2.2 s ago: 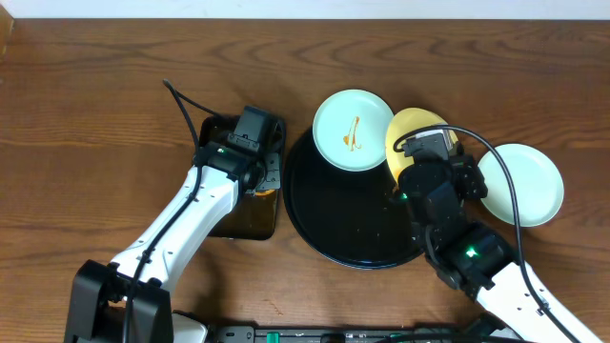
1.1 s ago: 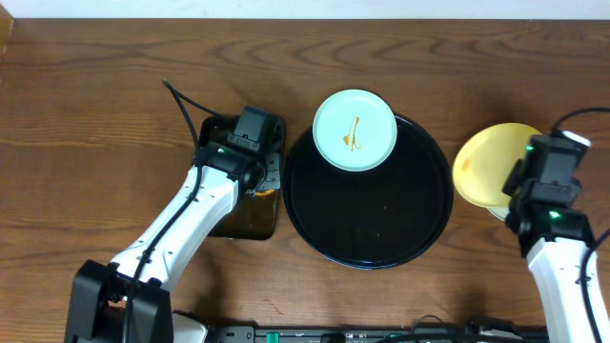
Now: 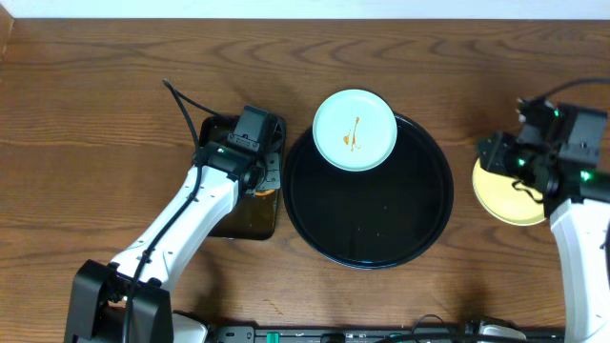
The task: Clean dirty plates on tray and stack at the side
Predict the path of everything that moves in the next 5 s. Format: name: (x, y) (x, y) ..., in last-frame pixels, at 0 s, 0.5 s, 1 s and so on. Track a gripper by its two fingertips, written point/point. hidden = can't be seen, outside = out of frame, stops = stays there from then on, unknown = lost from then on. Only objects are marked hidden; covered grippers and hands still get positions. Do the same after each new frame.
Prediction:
pale green plate: (355, 130) (355, 130) (355, 149) (355, 172) (353, 183) (349, 190) (347, 190) (345, 189) (345, 189) (342, 190) (339, 189)
orange and green sponge: (263, 176) (263, 176) (269, 172) (277, 168) (316, 178) (364, 191) (358, 194) (330, 182) (288, 174) (260, 173) (249, 175)
robot's left gripper: (257, 173)/(259, 173) (257, 173)/(259, 173) (257, 173)/(259, 173) (265, 171)/(266, 171) (318, 160)/(320, 160) (362, 191)/(364, 191) (352, 193)/(353, 193) (321, 182)/(323, 182) (288, 163)/(290, 163) (236, 168)/(238, 168) (235, 177)/(254, 177)
robot's right gripper: (475, 140)/(492, 144) (408, 123)/(425, 122) (390, 143)/(397, 144) (396, 176)/(396, 176) (389, 188)/(389, 188) (388, 188)/(388, 188) (389, 189)/(389, 189) (389, 189)/(389, 189) (388, 190)/(388, 190) (383, 189)/(384, 189) (380, 185)/(380, 185)

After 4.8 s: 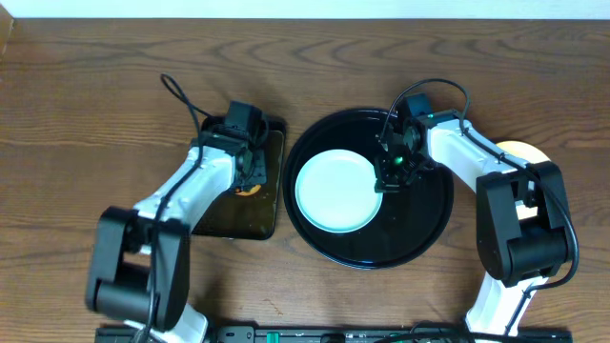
pale green plate: (338, 191) (339, 187) (339, 187) (338, 187) (333, 180) (361, 157) (389, 147) (417, 143) (435, 155) (437, 182) (425, 184)
robot's left gripper: (242, 175)/(244, 175) (225, 176)/(259, 176) (215, 183)/(252, 179) stops
robot's right gripper: (378, 189)/(378, 189) (390, 165)/(390, 165) (380, 166)/(390, 165) (371, 171)/(376, 171) (371, 169)/(371, 169) (395, 144)/(395, 144) (450, 125)/(450, 125) (452, 115)/(452, 115) (458, 112)/(458, 112) (487, 144)/(488, 144) (455, 188)/(468, 190)

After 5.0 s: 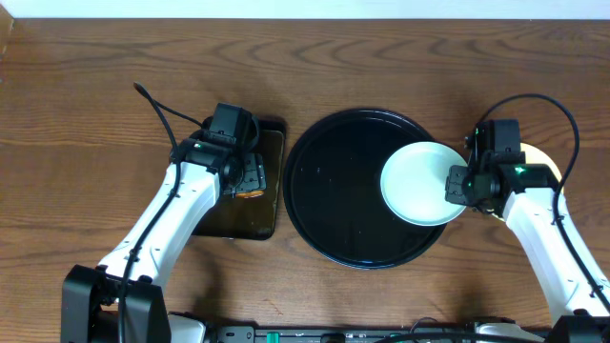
pale green plate: (425, 184) (425, 184) (426, 184) (423, 185) (452, 174) (508, 176) (520, 184) stops
robot's left gripper: (216, 182)/(252, 177) (216, 182)/(252, 177) (216, 182)/(252, 177) (215, 182)/(252, 178) (215, 183)/(252, 178) (215, 183)/(252, 178) (215, 183)/(252, 178) (211, 186)/(248, 182) (195, 197)/(234, 191) (177, 207)/(219, 200) (177, 206)/(220, 200)
robot's right gripper: (455, 187)/(468, 189) (460, 185)/(477, 191) (459, 197)/(477, 204) (462, 205)/(464, 206) (485, 197)/(485, 197) (547, 210)/(547, 210) (553, 202)/(561, 214) (444, 182)/(484, 195) (425, 195)/(474, 196) (435, 200)/(489, 198) (438, 201)/(493, 200)

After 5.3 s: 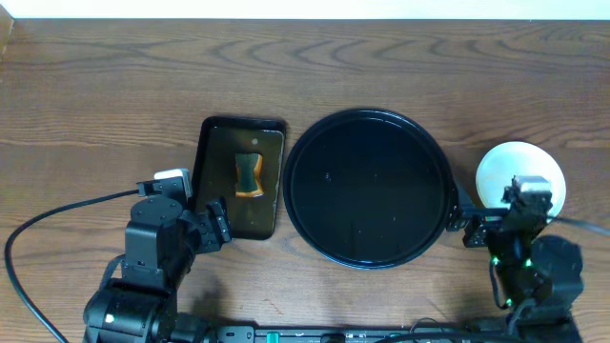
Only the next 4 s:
robot's left gripper: (177, 207)/(220, 200) (177, 207)/(220, 200) (177, 207)/(220, 200) (177, 207)/(220, 200) (166, 213)/(206, 204) (163, 194)/(202, 188) (168, 199)/(206, 193) stops
robot's right gripper: (454, 181)/(510, 180) (450, 189)/(503, 186) (443, 196)/(495, 193) stops

